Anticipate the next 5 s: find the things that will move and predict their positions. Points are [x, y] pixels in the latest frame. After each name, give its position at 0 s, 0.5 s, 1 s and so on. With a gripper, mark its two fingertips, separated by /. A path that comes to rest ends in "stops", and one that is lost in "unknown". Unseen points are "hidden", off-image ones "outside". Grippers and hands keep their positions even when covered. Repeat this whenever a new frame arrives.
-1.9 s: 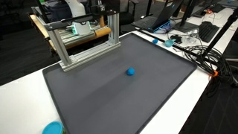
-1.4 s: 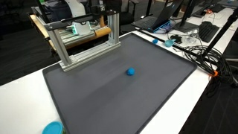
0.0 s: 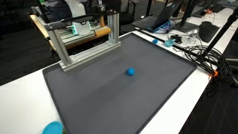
gripper: [92, 2]/outside [92, 2]/outside [94, 5]/[107, 2] [94, 10]/[107, 7] [94, 10]/[107, 8] [94, 11]/[107, 8] [96, 11]/[106, 9] [98, 12]/[105, 10] stops

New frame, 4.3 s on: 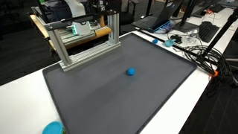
wooden roller with handle: [103, 28] [103, 28] [106, 28] [116, 30] [118, 33] [121, 39] [126, 46] [131, 52] [132, 59] [131, 63] [132, 65]
gripper: [98, 12]/[105, 10] [98, 12]/[104, 10] [101, 10]/[107, 9] [112, 10]/[119, 9] [115, 14]/[122, 12] [117, 19]/[124, 18] [127, 27]/[134, 25] [129, 33]/[135, 31] [129, 45]/[136, 42] [129, 49]/[135, 46] [130, 51]/[137, 49]

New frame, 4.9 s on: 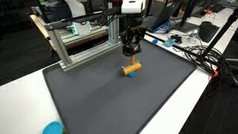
wooden roller with handle: [132, 65] [133, 66] [133, 68] [133, 68] [132, 67] [132, 68] [132, 68] [132, 69] [132, 70] [132, 70] [134, 73]
gripper: [129, 51]/[136, 49] [130, 52]/[137, 49] [130, 54]/[137, 52] [129, 54]/[136, 51] [130, 54]/[136, 52] [130, 55]/[136, 53] [129, 56]/[136, 54] [129, 56]/[137, 54] [130, 57]/[138, 56] [130, 58]/[138, 57] [131, 59]/[139, 58]

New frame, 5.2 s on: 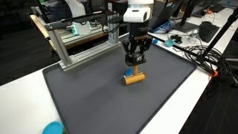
wooden roller with handle: [135, 75] [143, 71] [143, 67] [140, 64] [137, 64] [134, 66] [132, 68] [131, 68] [130, 68] [129, 68] [128, 67]
gripper: [132, 61]/[140, 59] [138, 63]/[146, 60] [140, 41]/[147, 38] [136, 47]/[142, 44] [134, 49]/[140, 46] [130, 55]/[136, 52] [129, 54]/[135, 51] [128, 54]/[134, 52] [126, 55]/[132, 52] [125, 55]/[132, 52] [124, 55]/[130, 51]

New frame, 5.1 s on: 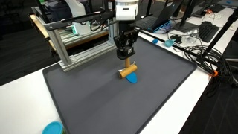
wooden roller with handle: [128, 67] [126, 67] [125, 66] [117, 63] [120, 62] [124, 52] [122, 48] [124, 51] [129, 53] [129, 54] [128, 58]
gripper: [123, 54]/[130, 51] [122, 54]/[128, 51] [121, 54]/[127, 51] [116, 51]/[122, 48] [117, 50]/[123, 47] [120, 35]/[125, 32] [121, 31]/[124, 27] [124, 34]/[126, 31] [130, 34]/[128, 31] [130, 35]/[125, 32] [129, 38]/[123, 35]

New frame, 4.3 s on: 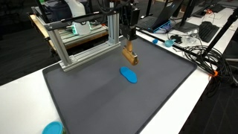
wooden roller with handle: [130, 53] [129, 57] [127, 60] [126, 63] [126, 64] [128, 66] [128, 68] [129, 68] stops
gripper: [130, 34]/[126, 31] [129, 38]/[123, 34] [127, 44]/[121, 41] [128, 51]/[122, 47] [129, 53]/[123, 49] [132, 54]/[125, 50] [132, 57]/[126, 53] stops

